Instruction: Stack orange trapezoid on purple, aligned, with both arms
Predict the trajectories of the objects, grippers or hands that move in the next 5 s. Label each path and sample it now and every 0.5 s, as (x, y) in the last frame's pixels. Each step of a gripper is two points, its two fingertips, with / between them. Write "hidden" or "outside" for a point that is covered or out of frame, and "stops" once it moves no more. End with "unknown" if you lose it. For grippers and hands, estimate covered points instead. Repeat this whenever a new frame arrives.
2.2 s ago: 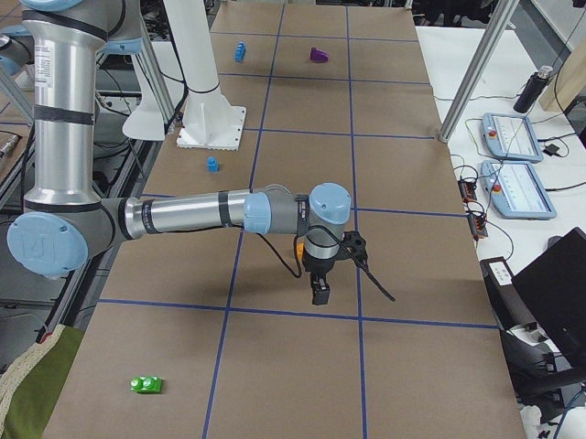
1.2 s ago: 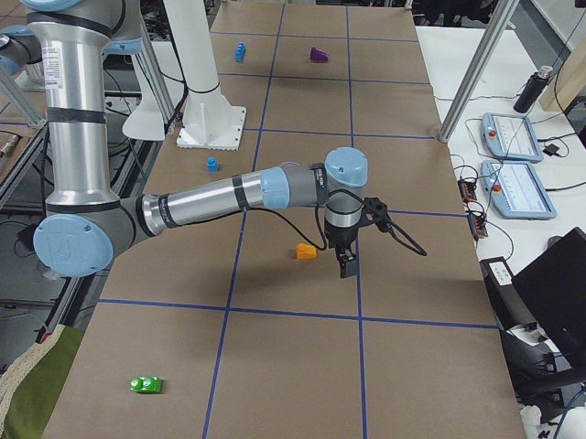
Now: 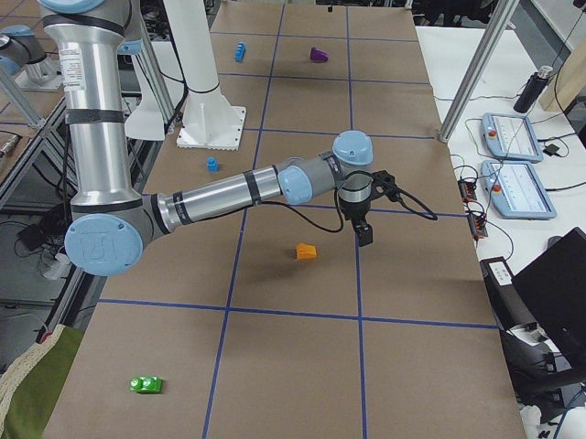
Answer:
purple trapezoid block: (319, 56) (319, 56) (319, 56) (319, 56) (319, 56) (319, 55) (320, 54) (315, 74) (311, 94) (310, 106) (311, 116)
robot's left gripper: (333, 8)/(328, 15) (321, 28)/(320, 35) (314, 46)/(312, 54) (315, 53)/(313, 59) (314, 56)/(313, 59) (314, 56)/(313, 59) (316, 55)/(315, 58) (315, 69)/(315, 72) (306, 96)/(305, 100) (309, 119)/(309, 124) (308, 127)/(308, 131)

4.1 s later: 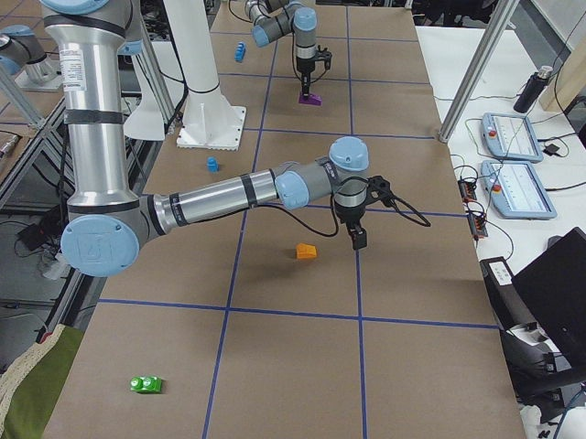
purple trapezoid block: (309, 99) (310, 109) (311, 119) (312, 129) stops
robot's left gripper: (306, 102)/(306, 106) (309, 123)/(308, 127) (308, 127)/(308, 132) (308, 127)/(308, 131) (308, 127)/(308, 132) (308, 124)/(308, 133) (316, 97)/(313, 109) (328, 51)/(322, 61) (336, 32)/(328, 41) stops
robot's right gripper: (344, 223)/(357, 247) (344, 223)/(356, 247) (344, 223)/(356, 247) (344, 223)/(356, 247) (344, 223)/(356, 247) (344, 223)/(356, 247) (341, 220)/(352, 244) (326, 218)/(331, 243) (313, 235)/(317, 258) (305, 241)/(309, 262) (303, 244)/(305, 259)

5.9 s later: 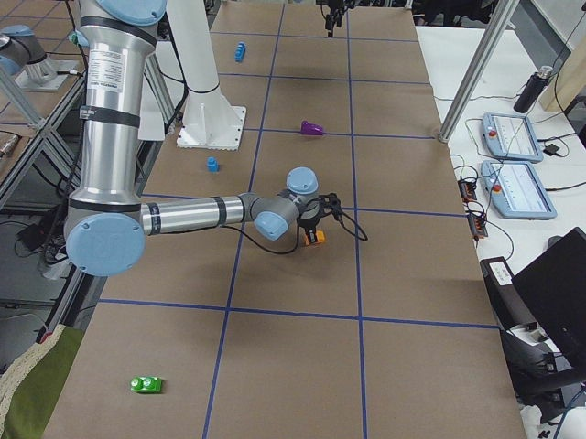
orange trapezoid block: (314, 237) (333, 186) (327, 159) (319, 135) (311, 116) (309, 119) stops
robot's left gripper: (336, 31)/(328, 41) (333, 30)/(326, 39) (337, 17)/(329, 26) (336, 11)/(329, 19) stops
robot's right gripper: (311, 233)/(313, 241) (329, 186)/(330, 194) (325, 132)/(325, 139) (314, 111)/(314, 117) (308, 114)/(307, 119) (307, 116)/(306, 121) stops

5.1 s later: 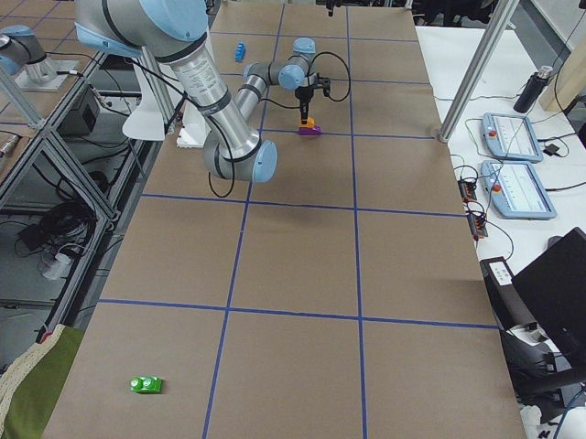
robot's left gripper: (335, 12)/(328, 20) (335, 12)/(328, 20) (335, 12)/(328, 20) (335, 12)/(328, 20) (335, 12)/(328, 20) (333, 11)/(326, 20) (330, 6)/(325, 15) outside outside stops
robot's right gripper: (304, 120)/(304, 124) (303, 121)/(304, 126) (303, 122)/(303, 127) (304, 119)/(305, 130) (306, 111)/(307, 125) (315, 98)/(317, 113) (339, 122)/(345, 138) (346, 176)/(357, 196) (331, 220)/(338, 243) (329, 226)/(334, 253) (325, 230)/(328, 258)

